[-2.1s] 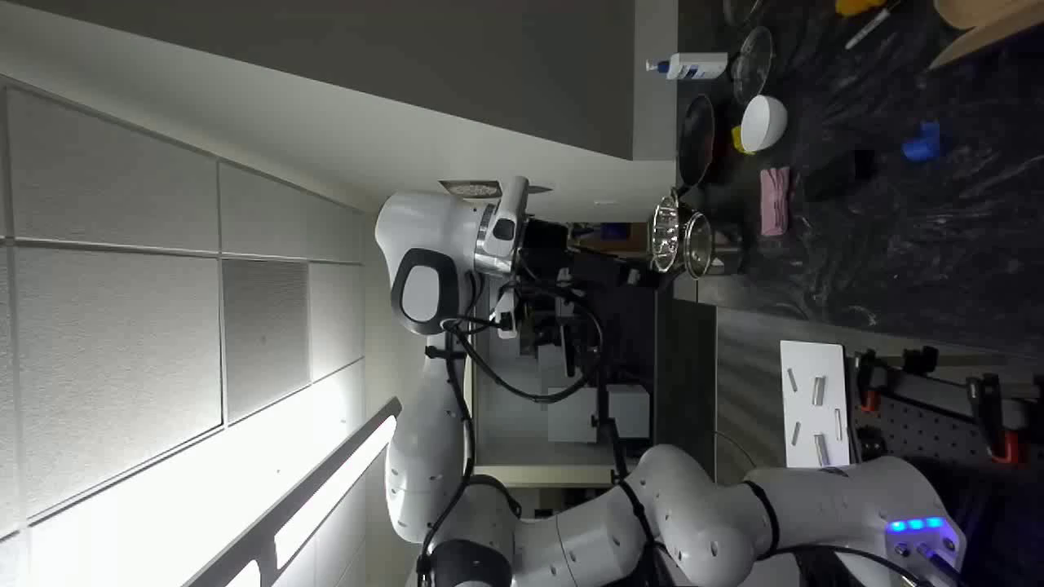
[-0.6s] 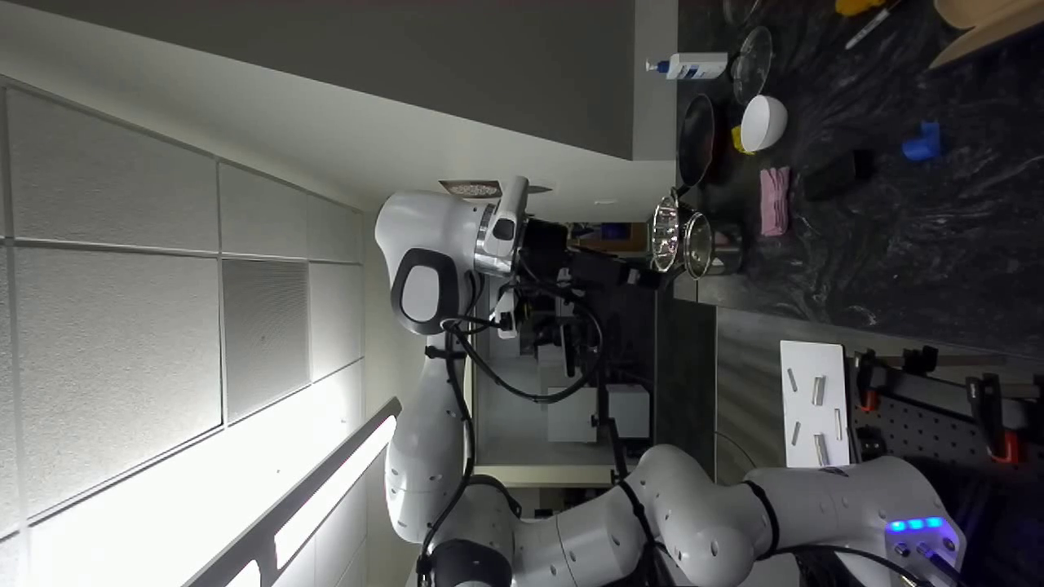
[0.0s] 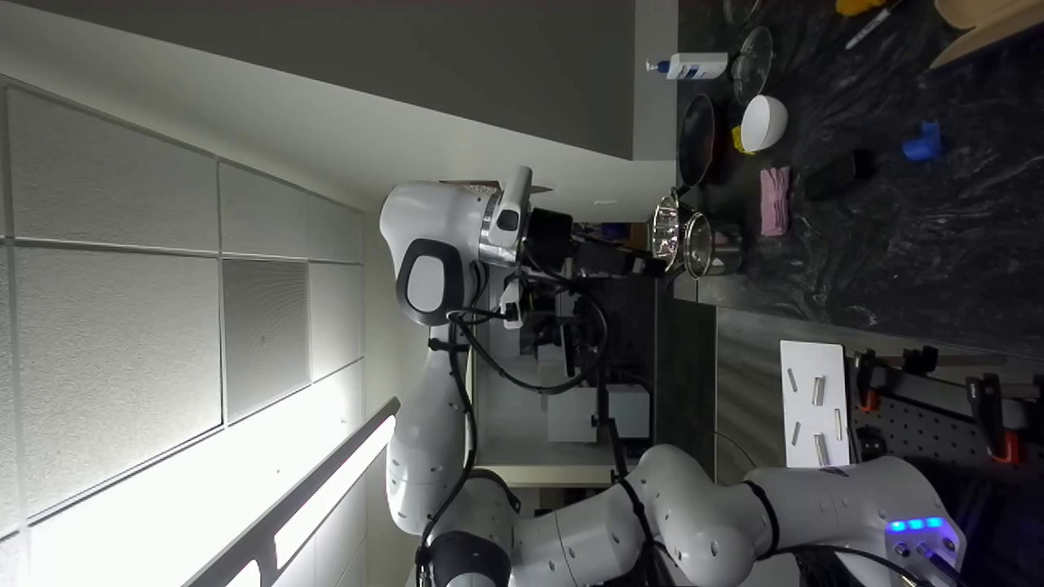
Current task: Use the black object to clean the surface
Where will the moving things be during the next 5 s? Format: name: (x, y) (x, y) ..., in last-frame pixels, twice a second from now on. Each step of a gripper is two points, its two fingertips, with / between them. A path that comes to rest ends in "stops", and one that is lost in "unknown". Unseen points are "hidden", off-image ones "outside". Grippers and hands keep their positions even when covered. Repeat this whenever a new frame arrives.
gripper: (664, 264)/(650, 257) (692, 207)/(676, 211) (704, 151)/(683, 174) (708, 124)/(685, 159) (722, 127)/(698, 171) (715, 118)/(696, 166) (731, 108)/(718, 156) (747, 114)/(737, 166) (761, 158)/(751, 210) (777, 185)/(766, 236) (778, 186)/(766, 238)

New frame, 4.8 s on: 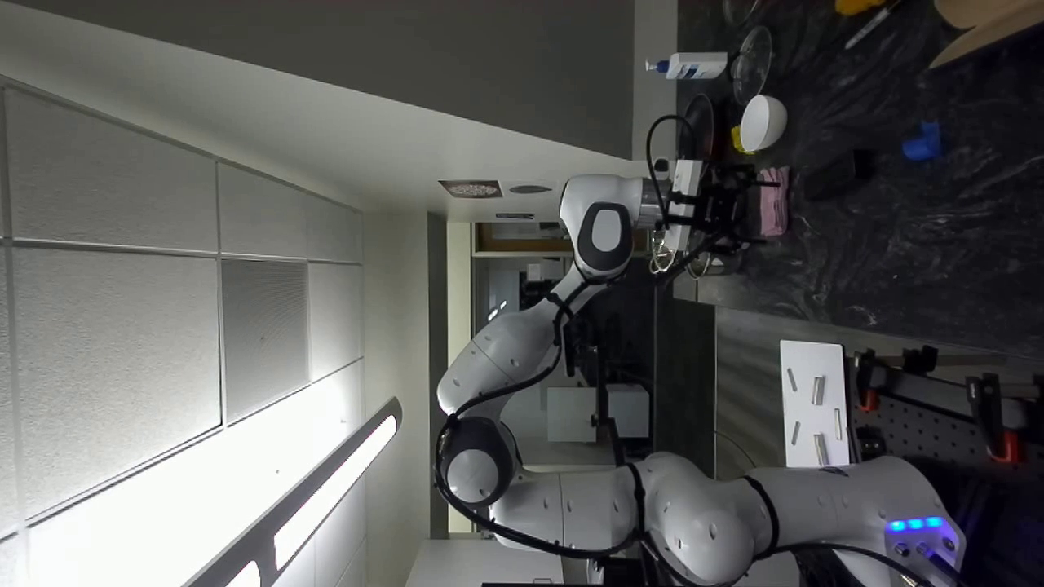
gripper: (776, 185)/(765, 237) (776, 179)/(768, 231) (780, 165)/(778, 216) (801, 160)/(798, 210) (810, 156)/(806, 205) (820, 156)/(816, 206) (829, 155)/(824, 205) (837, 151)/(832, 201) (843, 157)/(839, 187) stops

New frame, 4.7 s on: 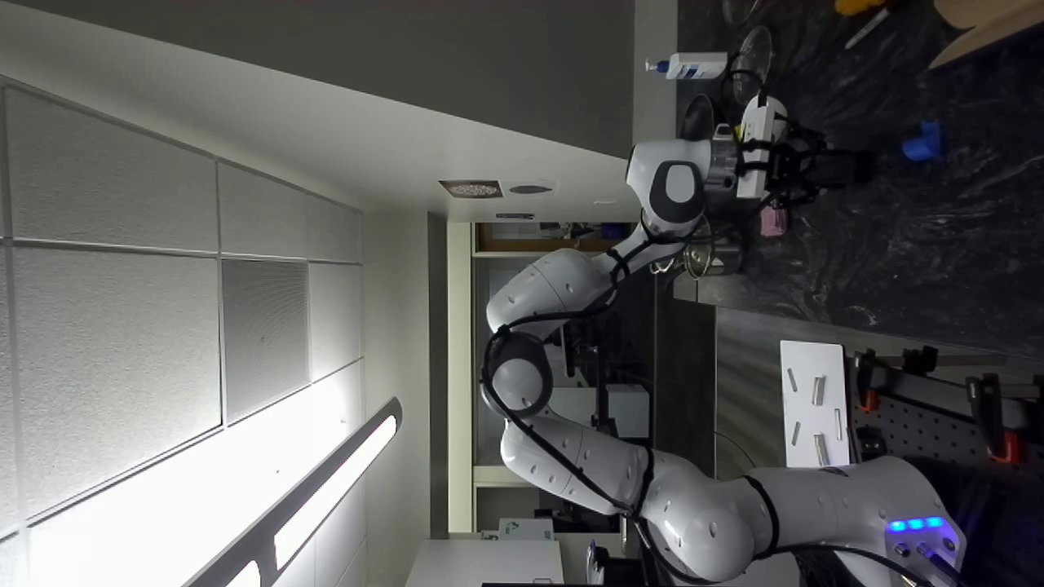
black rectangular eraser block: (840, 170) (822, 174) (804, 178) (824, 184) (848, 187) (858, 184) (854, 179) (844, 158) (836, 136) (834, 128) (838, 150)
gripper: (847, 154)/(843, 184) (837, 156)/(834, 185) (811, 165)/(810, 192) (831, 170)/(829, 199) (849, 177)/(846, 207) (860, 168)/(856, 199) (859, 166)/(854, 197) (847, 141)/(841, 171) (842, 113)/(835, 143) (841, 108)/(834, 138) (843, 134)/(835, 164)

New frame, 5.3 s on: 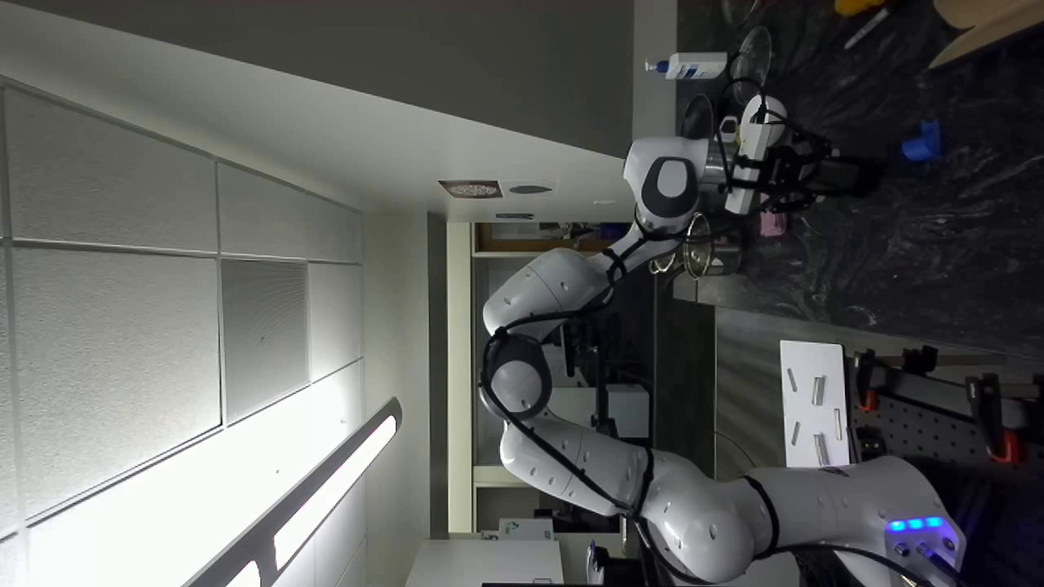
black rectangular eraser block: (842, 176) (838, 180) (834, 183) (829, 183) (822, 171) (818, 157) (822, 139) (823, 136) (815, 155) (806, 192) (807, 208)
gripper: (853, 160)/(843, 191) (854, 182)/(843, 213) (836, 174)/(829, 204) (833, 170)/(826, 198) (823, 166)/(818, 194) (826, 142)/(821, 170) (833, 121)/(826, 150) (834, 117)/(827, 147) (823, 140)/(817, 168) (815, 183)/(810, 209) (818, 200)/(814, 227)

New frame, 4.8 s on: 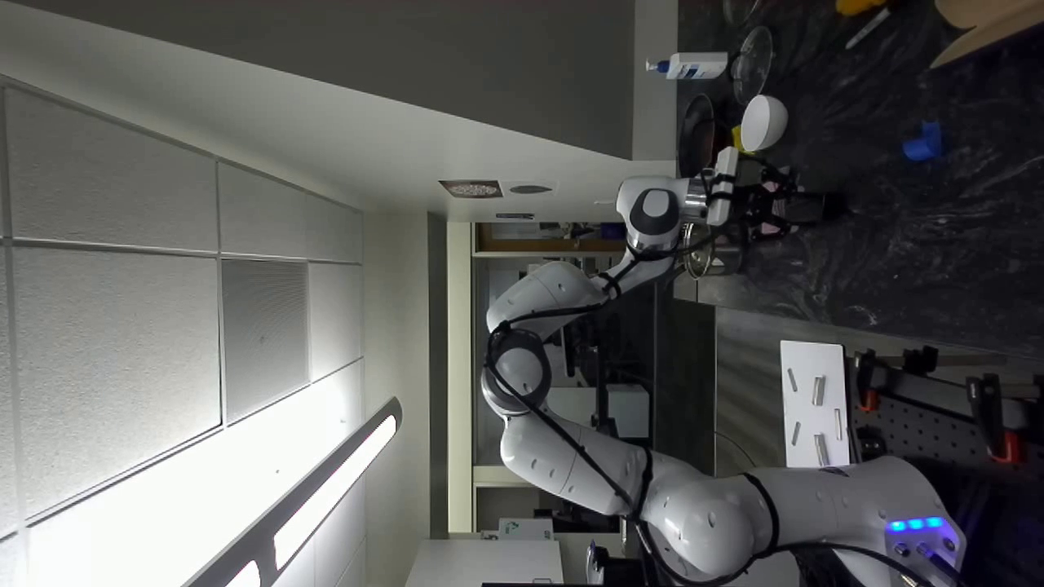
black rectangular eraser block: (807, 207) (806, 210) (812, 178) (825, 144) (841, 114) (849, 99) (850, 94) (844, 91) (831, 94) (815, 117) (808, 133)
gripper: (817, 197)/(813, 223) (815, 200)/(812, 226) (819, 175)/(815, 202) (835, 127)/(828, 156) (852, 95)/(839, 126) (861, 81)/(842, 110) (863, 78)/(839, 102) (873, 64)/(850, 89) (849, 75)/(837, 104) (829, 103)/(821, 132) (819, 119)/(812, 147)

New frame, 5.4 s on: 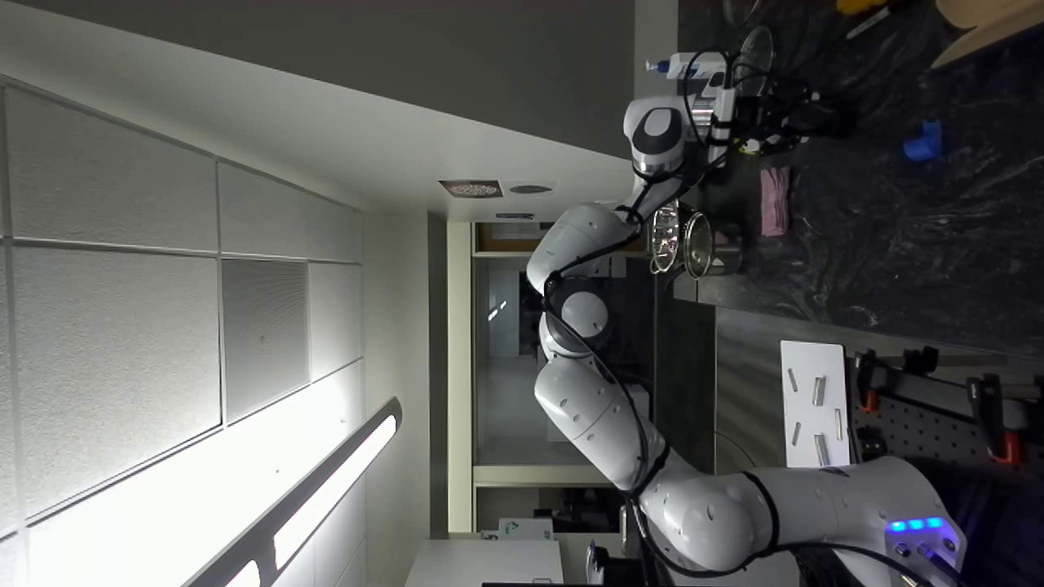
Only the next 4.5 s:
black rectangular eraser block: (819, 117) (843, 94) (855, 79) (844, 94) (819, 115) (807, 130) (794, 145) stops
gripper: (833, 102)/(825, 131) (867, 74)/(853, 104) (876, 55)/(855, 84) (860, 79)/(843, 107) (830, 104)/(818, 131) (810, 133)/(801, 159) (813, 131)/(799, 168) (813, 131)/(798, 168) (808, 126)/(792, 171) (786, 112)/(773, 158)

